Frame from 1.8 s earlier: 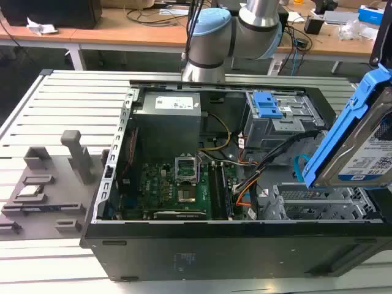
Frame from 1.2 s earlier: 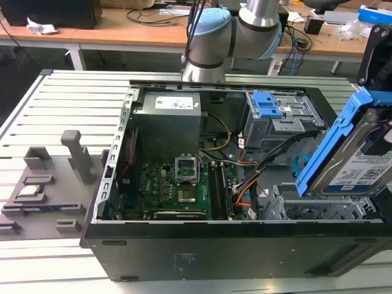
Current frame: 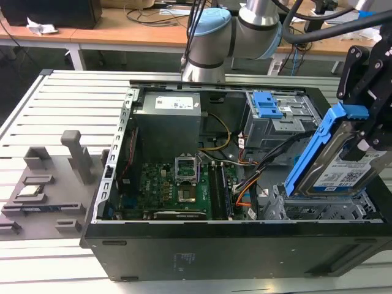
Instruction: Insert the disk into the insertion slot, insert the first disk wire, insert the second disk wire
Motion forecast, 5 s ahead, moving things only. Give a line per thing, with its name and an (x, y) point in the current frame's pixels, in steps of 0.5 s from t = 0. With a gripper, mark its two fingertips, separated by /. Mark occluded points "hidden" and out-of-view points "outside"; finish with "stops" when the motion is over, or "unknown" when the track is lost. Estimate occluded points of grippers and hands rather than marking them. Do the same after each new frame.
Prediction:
hard disk in blue caddy: (350, 153) (345, 154) (341, 157) (337, 160) (334, 164) (332, 167) (330, 170) (328, 173) (323, 179) (311, 196) (305, 205)
robot gripper: (350, 157)/(348, 149) (346, 159)/(343, 151) (342, 161)/(339, 154) (338, 165)/(336, 157) (335, 168)/(333, 161) (333, 171)/(330, 164) (331, 174)/(328, 166) (328, 176)/(326, 169) (324, 183)/(322, 175) (324, 184)/(317, 171) (323, 182)/(316, 169)

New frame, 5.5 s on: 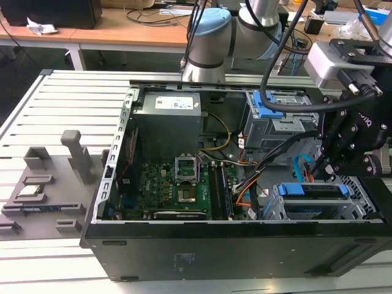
robot gripper: (320, 176)/(317, 170) (319, 175)/(316, 169) (318, 174)/(316, 168) (318, 172)/(315, 168) (317, 171)/(315, 167) (325, 175)/(316, 164) (326, 176)/(318, 165) (325, 177)/(319, 168) (322, 176)/(320, 171) (322, 176)/(320, 171) (325, 181)/(322, 176)

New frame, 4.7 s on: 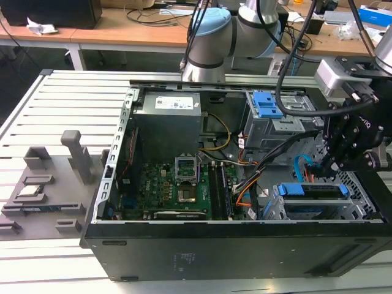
multicoloured disk power wire: (311, 174) (316, 176) (318, 176) stops
robot gripper: (322, 176)/(320, 171) (326, 185)/(324, 180) (328, 188)/(325, 183) (328, 188)/(325, 183) (327, 189)/(325, 184) (327, 189)/(325, 184) (327, 191)/(325, 186) (333, 182)/(329, 177) (342, 168)/(337, 161) (343, 165)/(339, 158) (343, 166)/(339, 157)

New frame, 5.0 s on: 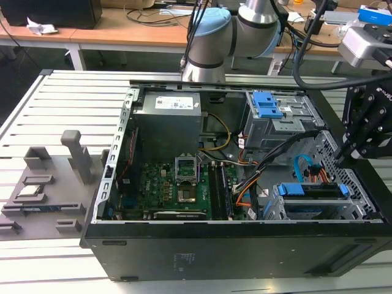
robot gripper: (343, 166)/(339, 157) (341, 168)/(334, 155) (334, 169)/(328, 156) (320, 174)/(314, 162) (315, 176)/(310, 167) (313, 177)/(310, 172) (313, 180)/(310, 175) (314, 183)/(311, 177) (315, 185)/(312, 179) stops

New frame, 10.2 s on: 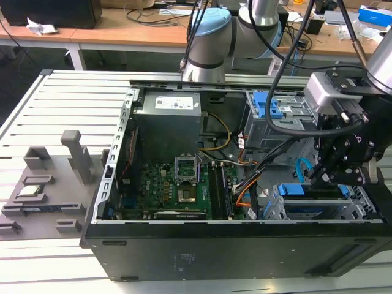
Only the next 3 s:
robot gripper: (317, 187)/(314, 181) (316, 188)/(313, 182) (315, 189)/(312, 183) (319, 186)/(315, 178) (323, 180)/(318, 171) (327, 173)/(322, 164) (331, 166)/(325, 157)

